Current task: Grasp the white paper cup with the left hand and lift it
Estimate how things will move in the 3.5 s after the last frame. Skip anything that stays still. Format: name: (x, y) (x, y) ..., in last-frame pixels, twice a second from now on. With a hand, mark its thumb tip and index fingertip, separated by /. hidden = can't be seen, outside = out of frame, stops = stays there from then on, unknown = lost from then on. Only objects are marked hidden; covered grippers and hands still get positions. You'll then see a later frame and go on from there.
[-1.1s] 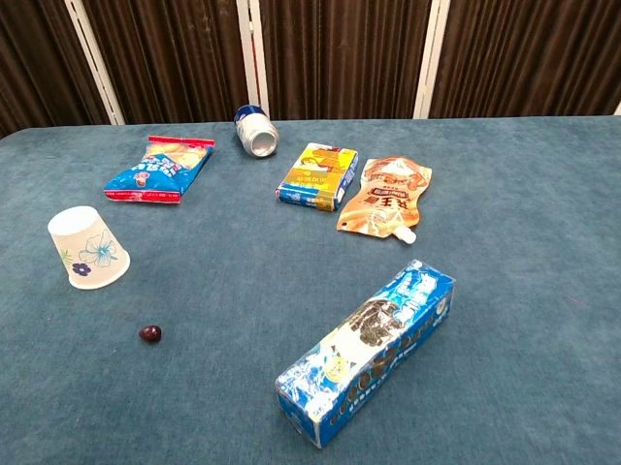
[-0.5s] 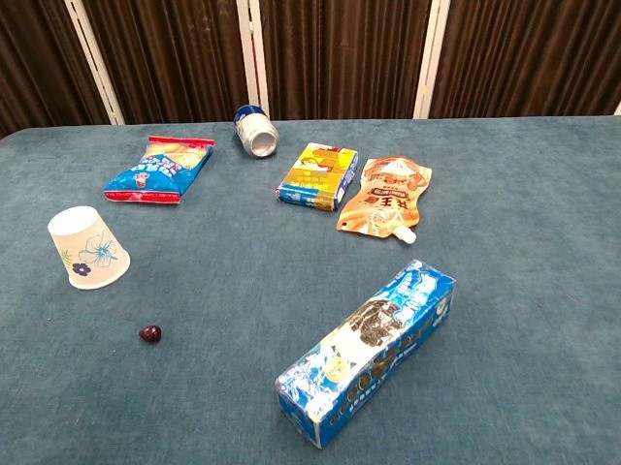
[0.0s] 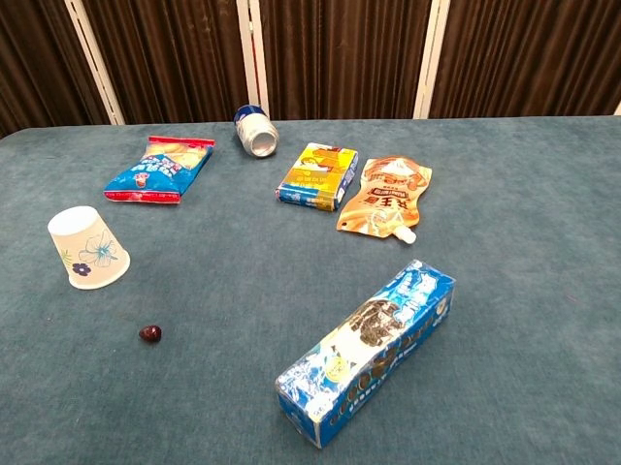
white floral paper cup: (88, 248) (88, 248) (88, 248) (88, 248) (95, 242) (127, 267) (150, 303) (151, 317)
left robot hand: outside (22, 234)/(50, 158) (57, 238)/(82, 187) (59, 245)/(77, 208) (67, 235)/(80, 202) (92, 260)/(112, 221) (116, 297)/(139, 256) (113, 325)/(156, 239)

